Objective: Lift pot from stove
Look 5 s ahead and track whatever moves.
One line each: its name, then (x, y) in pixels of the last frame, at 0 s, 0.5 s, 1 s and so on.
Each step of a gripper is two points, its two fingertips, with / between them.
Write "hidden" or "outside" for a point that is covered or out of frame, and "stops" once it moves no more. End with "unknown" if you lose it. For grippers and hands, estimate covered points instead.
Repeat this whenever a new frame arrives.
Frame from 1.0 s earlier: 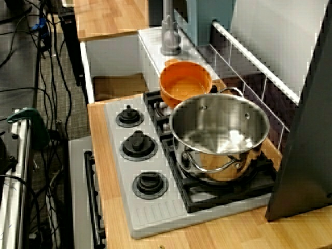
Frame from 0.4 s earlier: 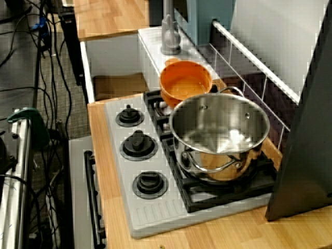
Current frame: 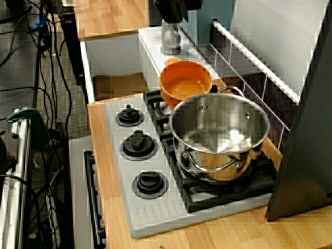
orange plastic pot: (186, 84) (186, 84) (186, 84) (186, 84) (186, 84) (186, 84) (186, 84) (184, 79) (184, 70) (183, 47) (176, 30)
black robot gripper: (172, 22)/(196, 8) (165, 41)/(188, 28) (156, 49)/(182, 37) (151, 64)/(176, 51) (151, 81)/(176, 67) (157, 95)/(181, 81) (157, 101)/(180, 87) (161, 92)/(170, 86) (162, 83)/(168, 78) (161, 59)/(167, 55) (152, 41)/(158, 37)

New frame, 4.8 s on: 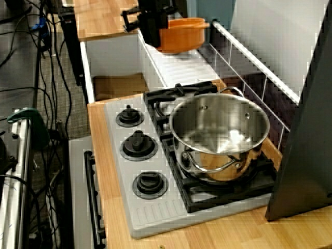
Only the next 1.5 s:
orange plastic pot: (179, 35) (172, 23) (164, 10) (158, 1)
black robot gripper: (155, 47)/(161, 43) (146, 31)/(152, 28) (137, 16)/(144, 13) (130, 4)/(136, 1)

